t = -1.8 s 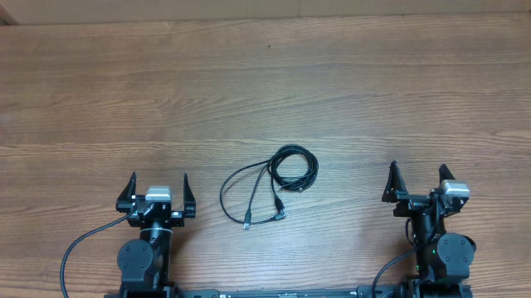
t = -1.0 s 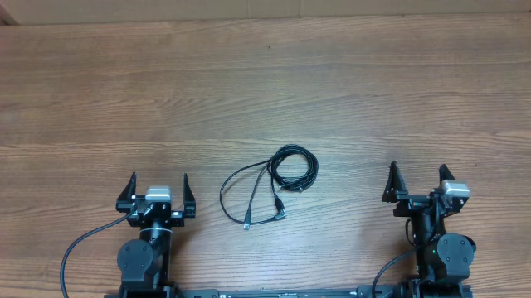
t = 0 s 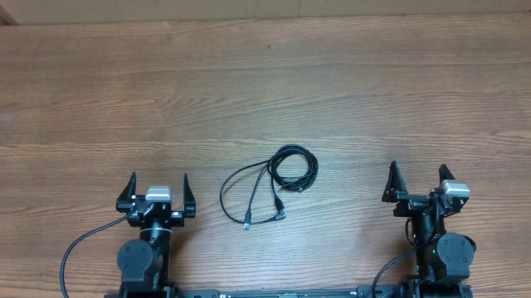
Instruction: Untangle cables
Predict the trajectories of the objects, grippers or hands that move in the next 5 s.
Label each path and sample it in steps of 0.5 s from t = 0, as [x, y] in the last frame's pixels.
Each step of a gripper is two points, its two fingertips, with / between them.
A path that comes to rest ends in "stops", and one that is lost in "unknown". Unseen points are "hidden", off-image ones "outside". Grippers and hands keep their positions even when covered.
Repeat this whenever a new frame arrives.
robot's left gripper: [137, 174]/[183, 176] [137, 174]/[183, 176] [137, 174]/[183, 176] [137, 174]/[183, 176] [137, 174]/[183, 176] [137, 174]/[183, 176] [137, 174]/[183, 176] [137, 174]/[183, 176] [137, 174]/[183, 176] [137, 174]/[183, 176] [118, 168]/[170, 165]
robot's right gripper: [395, 163]/[439, 166] [395, 163]/[440, 166] [402, 160]/[447, 165] [404, 159]/[450, 163] [440, 159]/[492, 168] outside outside outside [402, 13]/[448, 24] [399, 15]/[444, 27] [399, 14]/[444, 26]

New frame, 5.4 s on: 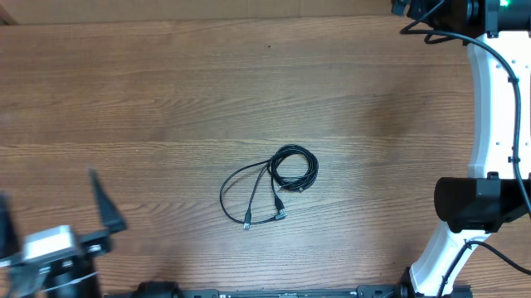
long coiled black cable: [291, 171] [291, 171] [291, 171] [291, 171] [291, 171] [291, 171] [291, 171] [291, 171] [291, 171] [291, 171] [287, 151]
short black cable with silver plugs: [251, 193] [251, 193] [251, 193] [251, 193] [251, 193] [251, 193] [251, 193] [251, 193] [251, 193] [259, 192] [261, 160]
robot's left gripper: [4, 186]/[90, 166] outside outside [203, 32]/[235, 47] [211, 26]/[242, 39] [236, 104]/[268, 115] [229, 155]/[261, 174] [225, 167]/[257, 186] [233, 166]/[264, 183] [242, 187]/[242, 188] [260, 147]/[260, 147]
robot's right gripper: outside/[437, 13] [380, 0]/[419, 21] [393, 30]/[434, 52] [445, 32]/[484, 61] [444, 32]/[482, 62] [438, 35]/[476, 65] [436, 44]/[475, 72] [436, 45]/[475, 72] [436, 45]/[475, 72] [437, 39]/[476, 66] [437, 38]/[476, 66]

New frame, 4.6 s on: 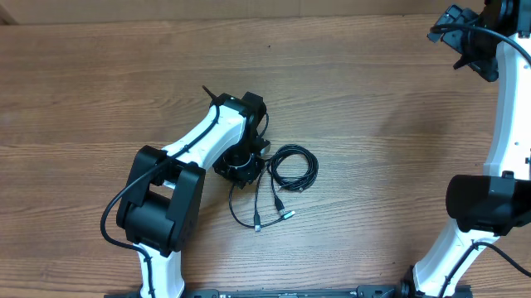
long coiled black cable: [291, 171] [286, 147] [280, 58] [295, 89] [274, 48] [267, 85] [265, 104] [264, 122] [262, 141] [261, 137] [261, 134]
short black cable with silver plugs: [261, 192] [261, 152] [275, 48] [297, 43] [282, 17] [274, 50] [268, 60] [263, 71] [257, 81] [232, 77] [195, 85]
robot's left gripper: [242, 187]/[242, 187] [267, 124]/[267, 125] [286, 16]/[287, 16] outside outside outside outside outside outside outside outside
robot's right gripper: [437, 38]/[476, 65] [436, 38]/[475, 66] [433, 38]/[471, 65] [413, 40]/[449, 65] [413, 30]/[448, 55] [402, 28]/[436, 52] [376, 44]/[409, 65] [333, 57]/[365, 72] [318, 71]/[352, 82] [312, 78]/[346, 100] [288, 85]/[324, 104]

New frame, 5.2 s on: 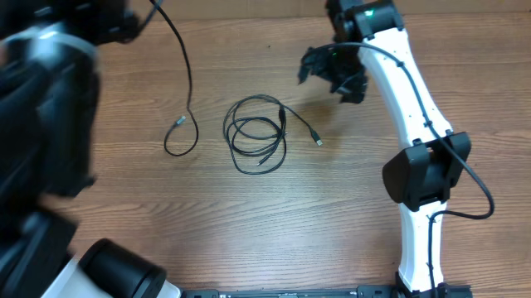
short black cable with silver plugs: [182, 93] [227, 119] [307, 94] [366, 90] [381, 106] [377, 116] [374, 115] [373, 114] [373, 114] [373, 114] [386, 123]
robot's left gripper: outside outside outside outside [420, 42]/[420, 42] [398, 91]/[419, 87] [344, 63]/[377, 55] outside outside outside outside
robot's right gripper: [306, 82]/[343, 99] [393, 67]/[428, 90] [485, 74]/[518, 105] outside outside outside outside [499, 57]/[528, 92] [360, 67]/[399, 78] [312, 89]/[347, 96] [333, 103]/[336, 104]

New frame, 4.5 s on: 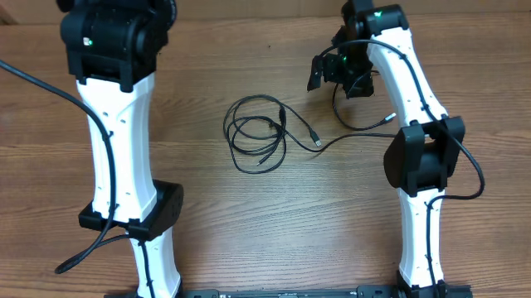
short black cable with silver plugs: [373, 114] [386, 123] [398, 132] [431, 161] [440, 166] [440, 166] [440, 166] [440, 166] [440, 166] [440, 166] [436, 147]
robot's right gripper: [312, 89]/[347, 96] [333, 103]/[336, 104] [416, 104]/[416, 104] [507, 130]/[517, 138] [494, 84]/[526, 112] [432, 80]/[471, 102] [431, 153]/[466, 184] [410, 172]/[407, 209] [441, 184]/[427, 216] [436, 183]/[424, 217] [431, 181]/[431, 181]

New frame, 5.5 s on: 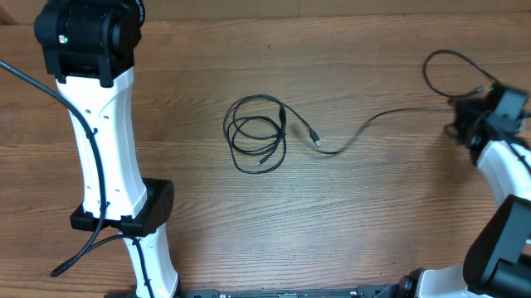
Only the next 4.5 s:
short black cable with silver plugs: [427, 101] [465, 94] [479, 95] [465, 95] [467, 96] [473, 98] [472, 98] [471, 98] [467, 86] [466, 85]
robot's right gripper: [465, 109]/[465, 109] outside outside [523, 69]/outside outside [500, 113]/[527, 154] [468, 144]/[495, 176] [473, 151]/[508, 175] [495, 119]/outside [490, 116]/[528, 135]

